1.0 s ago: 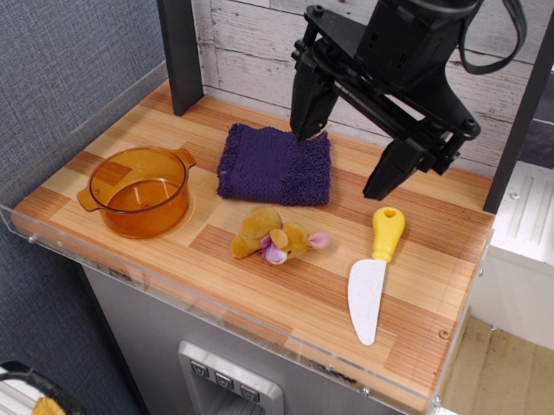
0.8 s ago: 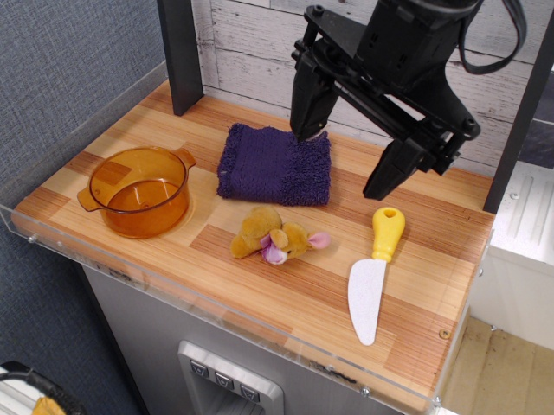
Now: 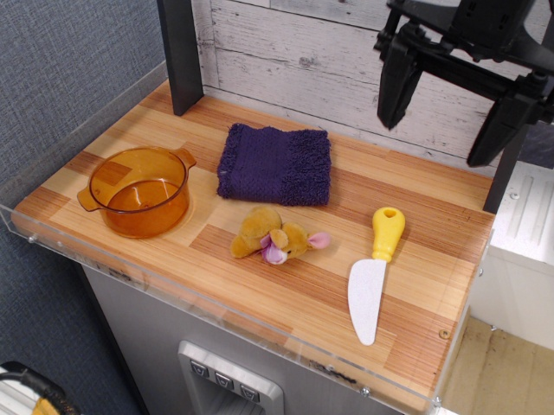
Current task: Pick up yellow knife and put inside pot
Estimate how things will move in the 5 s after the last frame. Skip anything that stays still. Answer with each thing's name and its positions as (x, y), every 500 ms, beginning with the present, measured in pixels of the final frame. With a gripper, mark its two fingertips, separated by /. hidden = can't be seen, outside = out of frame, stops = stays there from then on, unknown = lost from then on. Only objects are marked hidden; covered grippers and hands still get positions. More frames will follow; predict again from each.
toy knife with yellow handle: (375, 274) (375, 274) (375, 274) (375, 274) (375, 274) (373, 273) (373, 273) (373, 275) (376, 277) (376, 246) (389, 135)
black robot gripper: (388, 127)/(474, 165) (388, 187)/(478, 210) (369, 217)/(450, 255) (340, 260)/(410, 291) (337, 250)/(396, 285) (333, 256)/(393, 283) (344, 268)/(409, 280) (356, 263)/(394, 274) (361, 263)/(394, 275) (361, 228)/(394, 247) (376, 110)/(410, 137)

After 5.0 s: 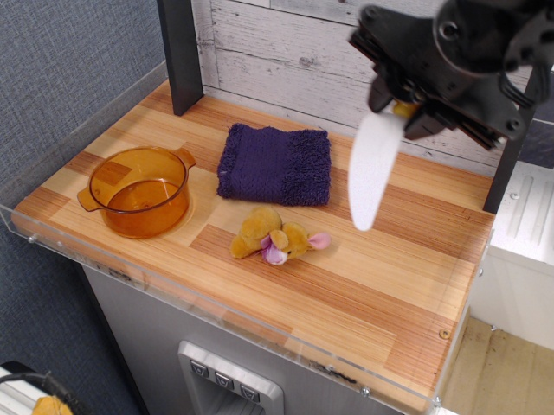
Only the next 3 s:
toy knife with yellow handle: (389, 135) (298, 139) (229, 142) (165, 137) (154, 153) (155, 176) (152, 196)
black robot gripper: (376, 110)/(410, 137) (283, 116)/(319, 137) (214, 123)/(250, 141) (151, 122)/(184, 136) (141, 140)/(173, 153) (144, 163)/(174, 177) (138, 177)/(180, 196)

